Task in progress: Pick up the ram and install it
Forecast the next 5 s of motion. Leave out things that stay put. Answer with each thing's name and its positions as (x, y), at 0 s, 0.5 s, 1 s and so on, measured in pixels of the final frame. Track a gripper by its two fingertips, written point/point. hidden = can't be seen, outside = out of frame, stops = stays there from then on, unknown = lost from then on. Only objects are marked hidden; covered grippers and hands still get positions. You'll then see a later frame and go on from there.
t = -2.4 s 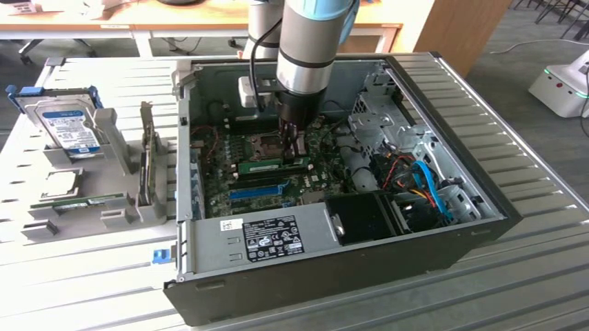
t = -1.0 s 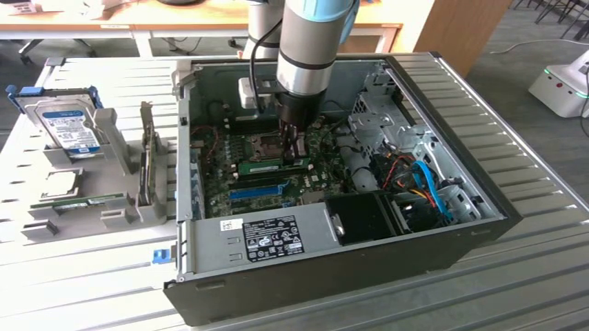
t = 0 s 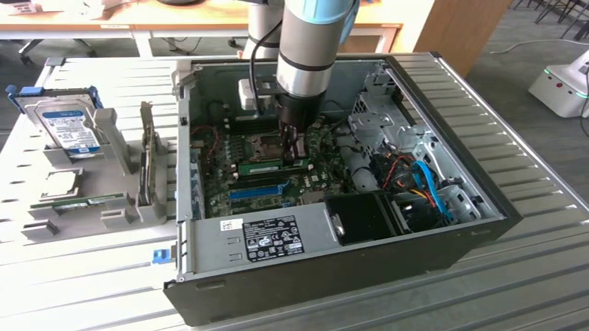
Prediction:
black robot gripper: (288, 165)/(287, 162) (288, 166)/(287, 163) (288, 167)/(287, 163) (288, 167)/(287, 164) (288, 168)/(287, 163) (288, 168)/(287, 163) (288, 168)/(287, 163) (288, 167)/(287, 161) (289, 165)/(288, 156) (290, 162)/(288, 152) (290, 159)/(289, 147)

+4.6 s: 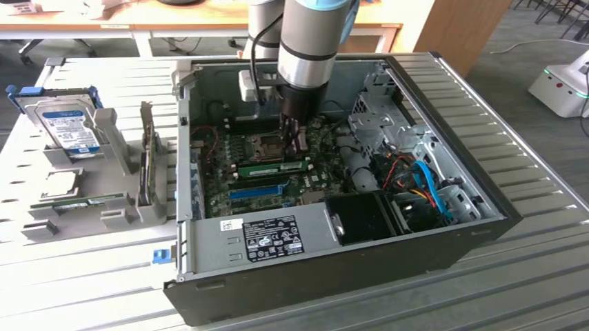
black robot gripper: (290, 162)/(288, 151) (290, 158)/(289, 146) (291, 154)/(289, 142) (292, 150)/(290, 138) (292, 147)/(290, 134) (293, 143)/(291, 129) (294, 139)/(292, 125) (294, 135)/(293, 121) (295, 132)/(293, 118) (296, 129)/(294, 115) (296, 126)/(294, 112)

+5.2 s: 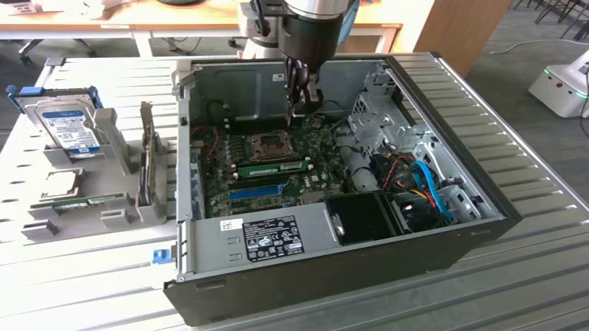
black robot gripper: (296, 125)/(294, 110) (296, 122)/(294, 108) (297, 120)/(294, 105) (297, 118)/(294, 103) (297, 115)/(295, 100) stops

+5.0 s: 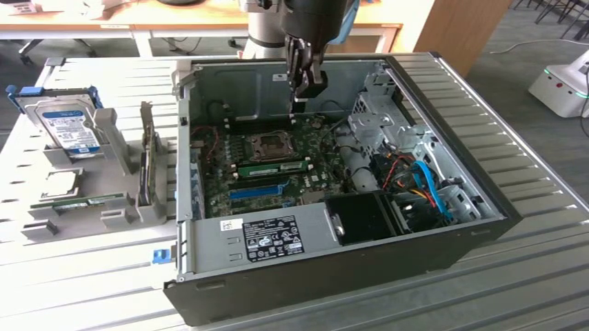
black robot gripper: (298, 112)/(295, 97) (298, 112)/(295, 97) (299, 112)/(296, 97) (303, 112)/(300, 97) (310, 111)/(307, 97) (313, 111)/(310, 97) (316, 111)/(313, 97) (318, 111)/(315, 97) (320, 112)/(318, 97) stops

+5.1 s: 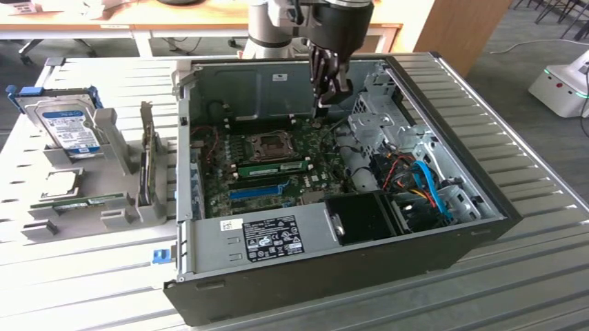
black robot gripper: (321, 116)/(318, 101) (320, 119)/(318, 104) (320, 121)/(317, 107) (319, 122)/(317, 108) (319, 122)/(317, 108) (318, 124)/(315, 110) (317, 126)/(314, 112) (315, 129)/(312, 115) (314, 131)/(311, 117) stops

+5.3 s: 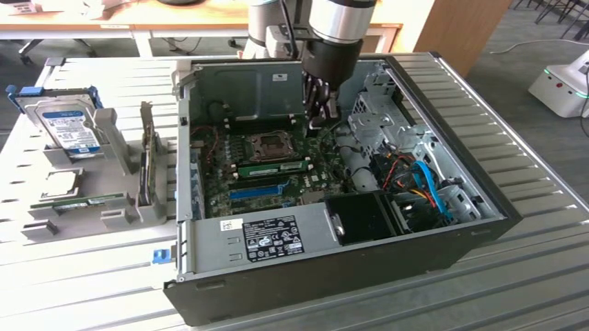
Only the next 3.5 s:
black robot gripper: (312, 136)/(309, 122) (311, 140)/(308, 126) (311, 144)/(308, 131) (310, 147)/(307, 134) (309, 149)/(307, 136) (312, 148)/(310, 136) stops

